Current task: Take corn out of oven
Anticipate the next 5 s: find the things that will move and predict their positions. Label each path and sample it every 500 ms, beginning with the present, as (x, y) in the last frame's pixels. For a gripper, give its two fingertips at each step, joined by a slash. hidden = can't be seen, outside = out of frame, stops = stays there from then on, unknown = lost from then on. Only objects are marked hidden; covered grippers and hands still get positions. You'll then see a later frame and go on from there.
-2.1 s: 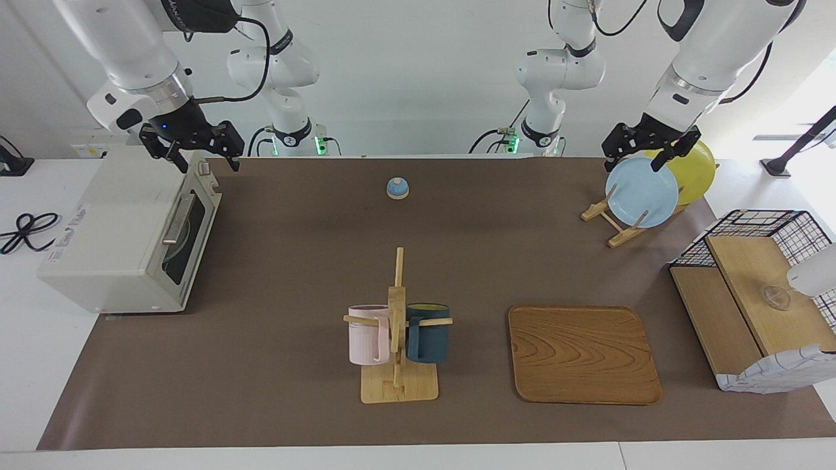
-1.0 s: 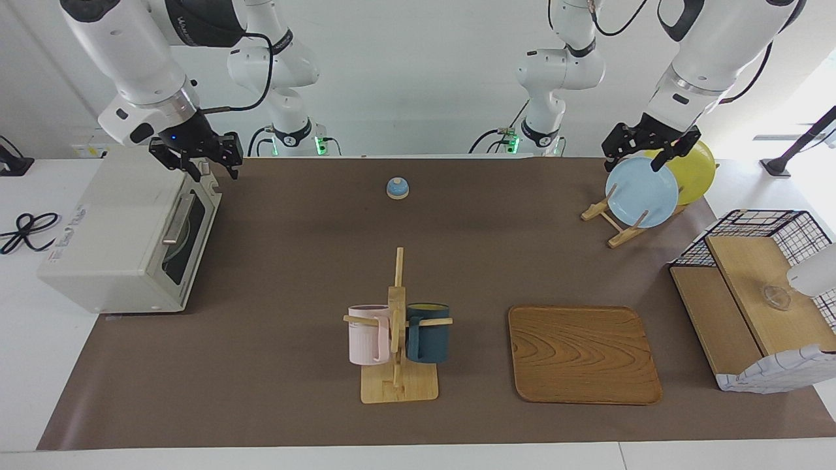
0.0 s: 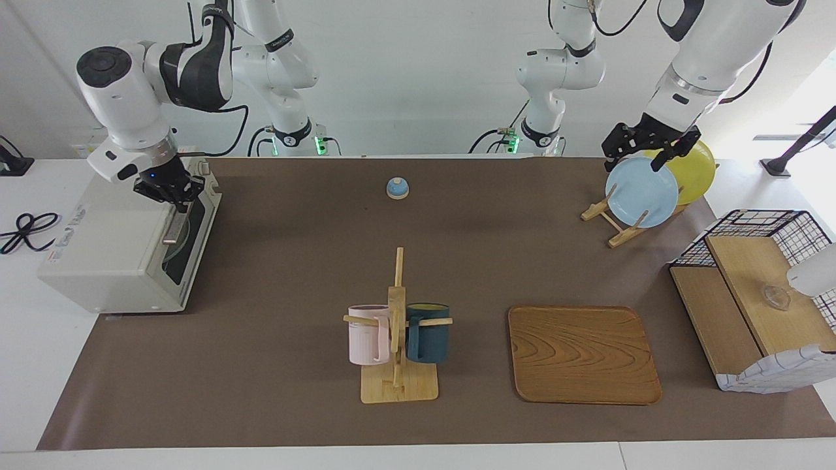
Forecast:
toaster oven door: (191, 243) (191, 243) (191, 243) (199, 243) (211, 246) (219, 250) (223, 253) (226, 256) stops
yellow corn cob: hidden hidden hidden hidden (166, 234) (169, 235) (174, 235) (181, 236) stops
robot's right gripper: (181, 210)/(181, 210) (179, 212)/(179, 212) (182, 213)/(182, 213) (210, 218)/(210, 218) (236, 231)/(237, 231) (251, 244)/(252, 244) (260, 252)/(260, 252) (267, 261)/(267, 261) (270, 259)/(271, 259) (277, 246)/(277, 246) (228, 240)/(247, 241)

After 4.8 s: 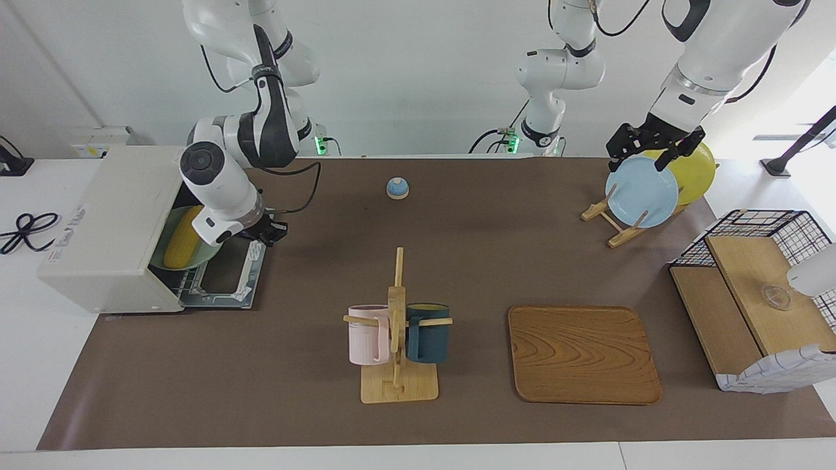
light green plate: (189, 240) (189, 240) (189, 240) (189, 240) (202, 245) (229, 240) (288, 214) (313, 210) (379, 248) (393, 243) (404, 242)
yellow corn cob: (186, 236) (186, 236) (186, 236) (186, 236) (203, 242) (224, 237) (283, 213) (308, 209) (376, 246) (388, 243) (400, 242)
robot's left gripper: (615, 169)/(658, 167) (615, 169)/(658, 167) (615, 169)/(658, 167) (612, 168)/(655, 168) (612, 168)/(655, 168) (614, 169)/(657, 168) (615, 170)/(658, 168) (613, 175)/(656, 174) (609, 185)/(651, 184) (606, 190)/(647, 189) (606, 194)/(647, 193)
robot's right gripper: (248, 241)/(256, 241) (217, 239)/(248, 239) (214, 243)/(243, 243) (222, 243)/(231, 242) (235, 239)/(237, 239) (267, 223)/(268, 223) (332, 203)/(333, 203) (382, 207)/(383, 208) (412, 244)/(413, 244) (425, 239)/(426, 239) (436, 239)/(438, 239)

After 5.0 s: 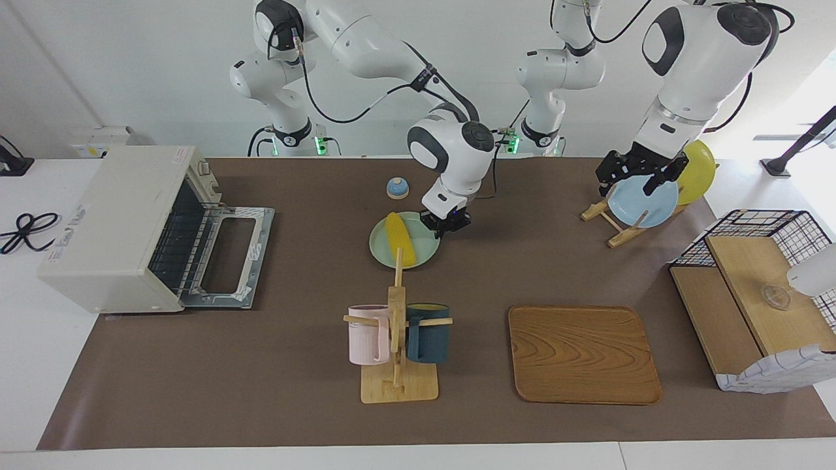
yellow corn cob: (400, 242) (400, 243) (400, 243) (400, 243) (400, 243) (400, 243) (400, 243) (400, 243) (400, 243) (401, 243) (416, 244)
robot's left gripper: (606, 194)/(647, 193) (606, 196)/(647, 195) (582, 201)/(623, 203) (520, 216)/(559, 217) (455, 230)/(492, 229) (408, 236)/(443, 234) (389, 242)/(422, 241) (384, 242)/(417, 241) (382, 243)/(415, 242) (385, 244)/(411, 244) (393, 249)/(412, 248)
robot's right gripper: (436, 239)/(438, 239) (428, 240)/(453, 242) (355, 202)/(385, 203) (268, 184)/(301, 186) (229, 188)/(274, 188) (221, 186)/(267, 186) (223, 185)/(269, 184) (222, 186)/(268, 186) (220, 186)/(266, 186) (216, 187)/(261, 187) (212, 188)/(258, 188)

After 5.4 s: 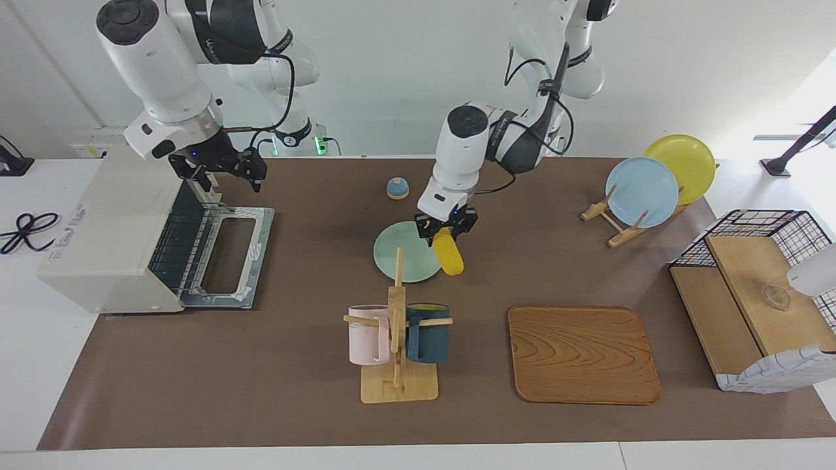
yellow corn cob: (443, 244) (506, 261) (556, 309) (576, 345) (570, 358) (564, 359) stops
robot's left gripper: (427, 248)/(447, 245) (501, 265)/(522, 261) (547, 309)/(569, 304) (562, 351)/(584, 348) (553, 358)/(575, 357) (552, 360)/(575, 359) (545, 359)/(583, 357) (569, 329)/(609, 327) (602, 254)/(645, 251) (600, 193)/(643, 191) (602, 174)/(645, 173)

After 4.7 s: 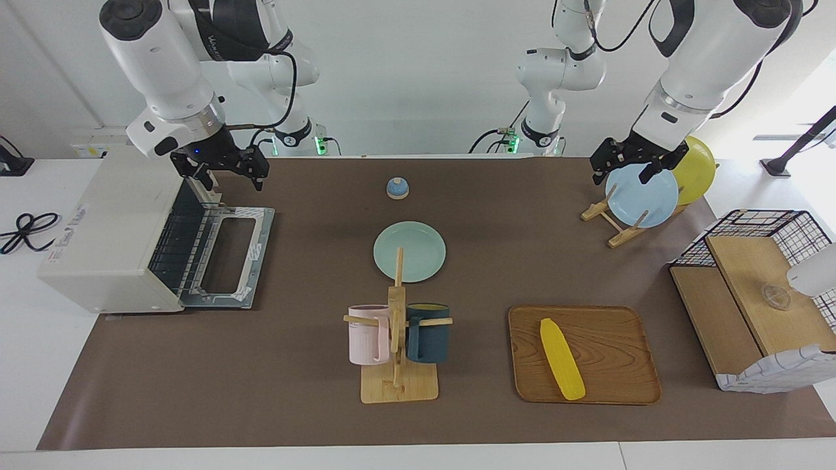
toaster oven door: (229, 257) (229, 257) (229, 257) (229, 257) (229, 257) (229, 257) (226, 255) (209, 245) (200, 243) stops
robot's right gripper: (212, 187)/(257, 187) (212, 187)/(257, 187) (245, 204)/(275, 203) (280, 221)/(280, 221) (282, 230)/(282, 230) (282, 232)/(282, 232) (271, 231)/(271, 231) (234, 217)/(235, 217) (195, 200)/(195, 200) (236, 198)/(236, 198) (211, 201)/(212, 201)

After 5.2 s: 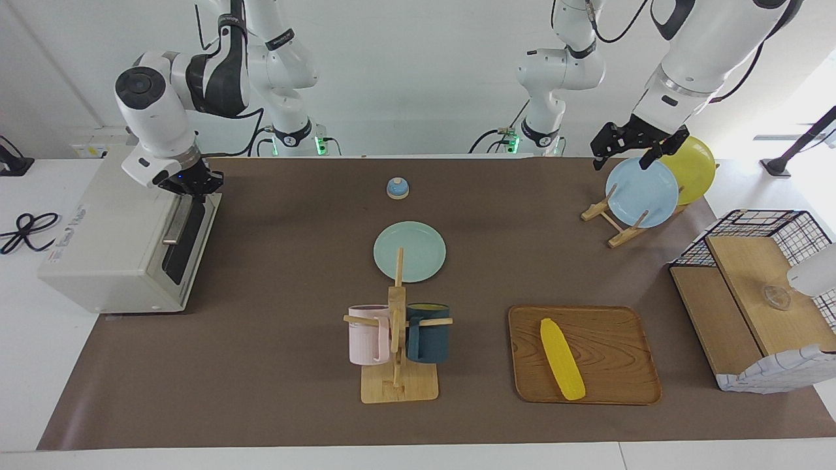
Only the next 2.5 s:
robot's right gripper: (201, 199)/(201, 199) (202, 200)/(204, 200) (213, 191)/(249, 186) (216, 186)/(261, 182) (214, 188)/(260, 186) (214, 181)/(259, 179)

